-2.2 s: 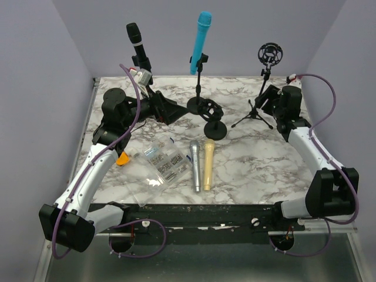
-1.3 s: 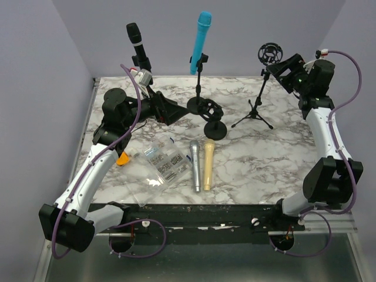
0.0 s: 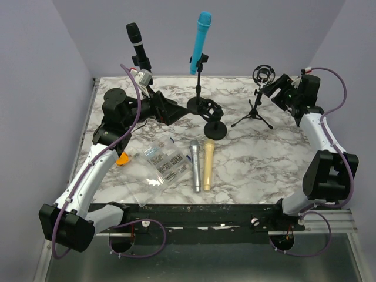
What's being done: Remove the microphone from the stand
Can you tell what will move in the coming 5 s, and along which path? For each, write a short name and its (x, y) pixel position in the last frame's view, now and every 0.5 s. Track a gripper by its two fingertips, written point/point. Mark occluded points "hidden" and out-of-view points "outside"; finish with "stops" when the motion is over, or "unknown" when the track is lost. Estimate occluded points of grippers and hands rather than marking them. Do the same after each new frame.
blue microphone: (201, 42) (201, 42) (201, 42) (201, 42) (201, 42) (201, 43) (200, 47) (197, 51) stops
black round-base stand with spring clip: (198, 88) (198, 88) (198, 88) (198, 88) (198, 88) (199, 88) (197, 92) (194, 97) (194, 98) stops
robot's left gripper: (179, 103)/(189, 110) (178, 104)/(190, 112) (175, 101)/(190, 109) (176, 55)/(196, 59) (188, 36)/(206, 41) (200, 40)/(207, 43) (202, 47)/(205, 51) (200, 53)/(202, 57) stops
robot's right gripper: (261, 90)/(271, 99) (235, 104)/(248, 109) (228, 73)/(240, 77) (222, 72)/(232, 77) (222, 74)/(232, 78) (220, 73)/(230, 76) (213, 72)/(223, 67) (203, 80)/(208, 68) (194, 80)/(196, 69) (194, 77)/(195, 72) (194, 77)/(195, 71)

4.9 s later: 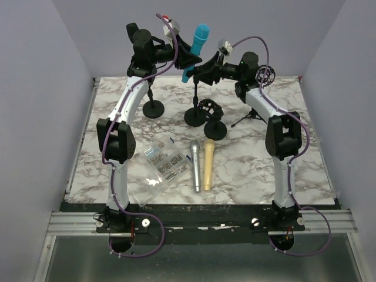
blue microphone: (196, 52) (196, 53) (196, 53) (196, 53) (196, 53) (196, 53) (196, 53) (196, 54) (195, 54) (181, 43) (163, 59)
robot's left gripper: (200, 54)/(201, 58) (199, 55)/(201, 59) (199, 55)/(201, 59) (199, 55)/(201, 59) (199, 55)/(201, 59) (199, 55)/(201, 59) (199, 55)/(201, 59) (200, 55)/(201, 59) (199, 56)/(200, 60) (191, 49)/(193, 52) (165, 40)/(170, 41)
robot's right gripper: (194, 77)/(195, 71) (197, 83)/(199, 72) (200, 81)/(202, 70) (199, 80)/(201, 70) (197, 77)/(198, 68) (197, 77)/(198, 69) (197, 77)/(197, 69) (196, 78)/(197, 70) (196, 74)/(196, 73) (196, 74)/(196, 70) (195, 75)/(200, 64)

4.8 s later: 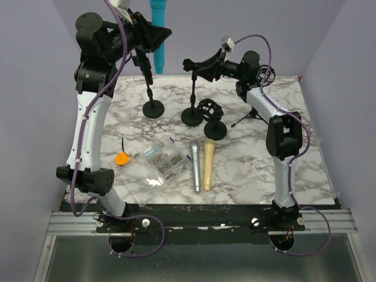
blue microphone: (159, 32) (173, 113) (196, 160) (225, 161) (223, 166) stops
robot's left gripper: (165, 27)/(170, 29) (179, 113)/(183, 113) (202, 164)/(207, 163) (228, 161)/(234, 159) (221, 167)/(227, 166) (221, 168)/(229, 167) (219, 168)/(232, 168) (221, 164)/(237, 166) (211, 147)/(230, 154) (156, 88)/(177, 93) (141, 97)/(164, 102)
robot's right gripper: (195, 72)/(197, 67) (198, 72)/(208, 64) (226, 62)/(244, 64) (246, 79)/(265, 80) (249, 77)/(268, 79) (248, 79)/(267, 81) (248, 80)/(266, 82) (248, 80)/(267, 82) (241, 80)/(259, 83) (212, 85)/(224, 91) (201, 70)/(211, 79)

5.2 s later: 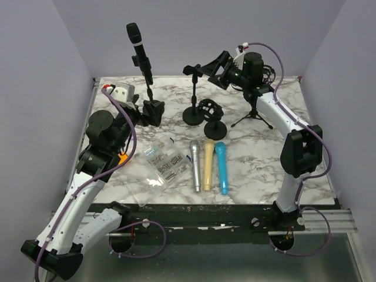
black round-base stand with spring clip: (193, 98) (193, 98) (193, 98) (193, 99) (193, 100) (193, 102) (193, 104) stops
robot's left gripper: (141, 95)/(163, 101) (135, 91)/(158, 96) (135, 90)/(157, 96) (137, 90)/(158, 96) (137, 91)/(158, 96) (136, 89)/(157, 94) (137, 90)/(158, 94) (136, 92)/(157, 94) (130, 86)/(146, 81) (124, 56)/(139, 50) (120, 62)/(134, 54)
robot's right gripper: (198, 70)/(207, 79) (194, 67)/(203, 77) (195, 66)/(202, 74) (196, 70)/(202, 77) (194, 73)/(201, 79) (195, 81)/(203, 86) (195, 81)/(206, 88) (205, 80)/(221, 86) (198, 92)/(214, 94) (196, 89)/(210, 90) (171, 85)/(187, 81)

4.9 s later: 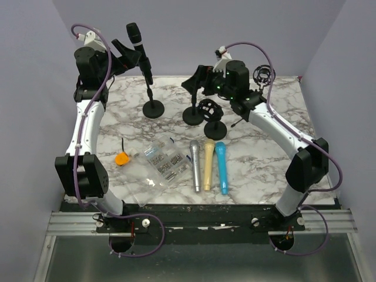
black microphone: (140, 53) (140, 53) (141, 53) (142, 52) (143, 53) (146, 54) (156, 52) (156, 55) (156, 56) (157, 58) (158, 59)
black round-base stand with sleeve holder: (149, 90) (149, 90) (149, 90) (150, 90) (150, 90) (152, 91) (162, 95) stops
robot's left gripper: (124, 58)/(139, 52) (117, 74)/(130, 65) (119, 84)/(132, 76) (113, 85)/(126, 77) (109, 85)/(122, 77) (114, 81)/(124, 76) (126, 70)/(135, 73) (146, 68)/(155, 78) (154, 67)/(160, 77) (157, 74)/(159, 77) (157, 74)/(159, 78)
robot's right gripper: (182, 85)/(197, 83) (145, 81)/(163, 74) (143, 78)/(162, 73) (144, 78)/(155, 74) (147, 76)/(153, 74) (151, 78)/(156, 75) (162, 80)/(165, 76) (163, 83)/(165, 79) (165, 83)/(166, 79) (166, 85)/(167, 82) (167, 84)/(169, 81)

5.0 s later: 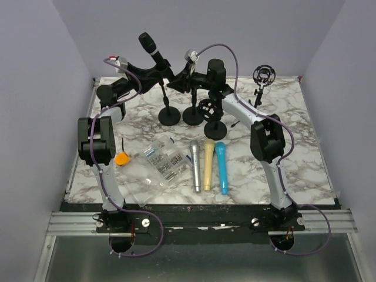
black microphone: (158, 59) (156, 58) (157, 56) (158, 56) (158, 57) (159, 62) (162, 64) (167, 67) stops
black round-base stand with sleeve holder: (165, 96) (166, 99) (166, 99) (166, 99) (166, 99) (166, 100) stops
robot's left gripper: (157, 74)/(159, 78) (155, 72)/(161, 83) (142, 59)/(152, 70) (145, 41)/(157, 47) (149, 40)/(158, 44) (150, 47)/(161, 53) (137, 62)/(148, 68) (139, 71)/(150, 78) (148, 75)/(158, 85) (156, 73)/(162, 85) (164, 73)/(167, 83)
robot's right gripper: (167, 84)/(169, 81) (167, 84)/(168, 81) (168, 83)/(169, 80) (168, 83)/(169, 80) (167, 84)/(169, 79) (168, 85)/(178, 72) (158, 76)/(170, 60) (149, 65)/(163, 49) (152, 65)/(157, 58) stops

